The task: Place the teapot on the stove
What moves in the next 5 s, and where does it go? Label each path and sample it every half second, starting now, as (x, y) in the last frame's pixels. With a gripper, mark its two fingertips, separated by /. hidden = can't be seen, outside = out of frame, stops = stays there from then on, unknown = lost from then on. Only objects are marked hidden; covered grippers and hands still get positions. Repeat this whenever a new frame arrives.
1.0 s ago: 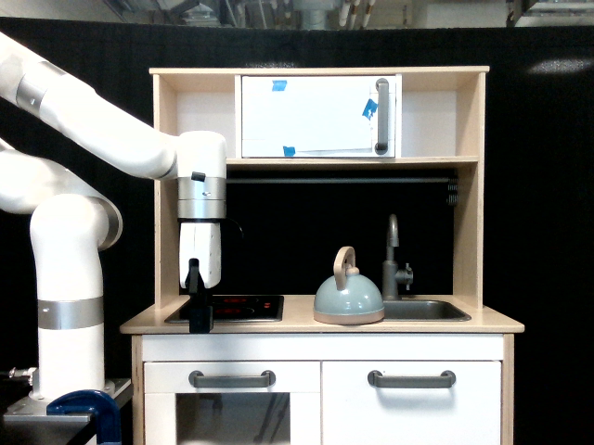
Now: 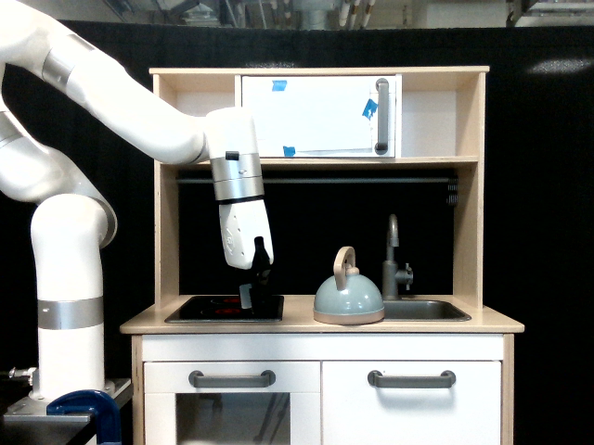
gripper: (249, 299)/(268, 306) (275, 288)/(312, 292) (283, 285)/(332, 290) (290, 284)/(341, 291) (295, 278)/(346, 285) (300, 272)/(350, 279) (304, 269)/(354, 276) (312, 266)/(360, 272) (317, 265)/(364, 271) (319, 264)/(366, 270) (338, 271)/(348, 272)

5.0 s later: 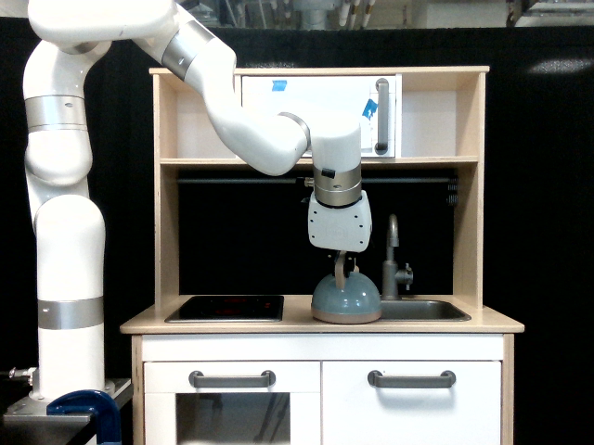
blue-gray teapot: (346, 290) (340, 284) (314, 270) (279, 271) (242, 277) (228, 282) (227, 280) (229, 286) stops
gripper: (338, 271)/(348, 272) (337, 264)/(337, 264) (313, 255)/(313, 255) (274, 255)/(274, 255) (241, 260)/(241, 260) (227, 264)/(227, 264) (224, 264)/(224, 264) (203, 262)/(235, 267) (203, 256)/(244, 262) (196, 227)/(238, 232) (190, 201)/(234, 206)

